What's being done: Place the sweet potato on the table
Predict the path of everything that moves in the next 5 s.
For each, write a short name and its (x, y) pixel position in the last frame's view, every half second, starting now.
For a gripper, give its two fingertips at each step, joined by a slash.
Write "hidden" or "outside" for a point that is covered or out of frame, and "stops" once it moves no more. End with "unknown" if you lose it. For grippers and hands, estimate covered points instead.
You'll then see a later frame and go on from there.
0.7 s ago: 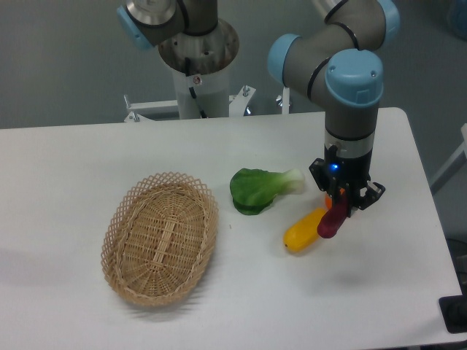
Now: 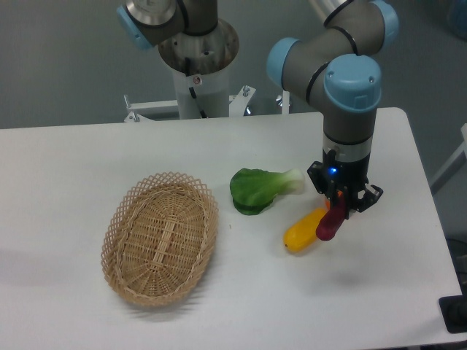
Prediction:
purple sweet potato: (332, 221) (312, 235) (292, 249) (282, 249) (275, 246) (267, 242) stops
gripper: (345, 213)/(339, 210) (329, 222)/(323, 219) (303, 237)/(297, 236) (278, 238)/(270, 237) (271, 237)/(262, 235) (287, 241)/(250, 234) (310, 249)/(267, 245) (353, 237)/(304, 233) (387, 200)/(341, 185) (412, 171)/(369, 150) (413, 170)/(371, 148)

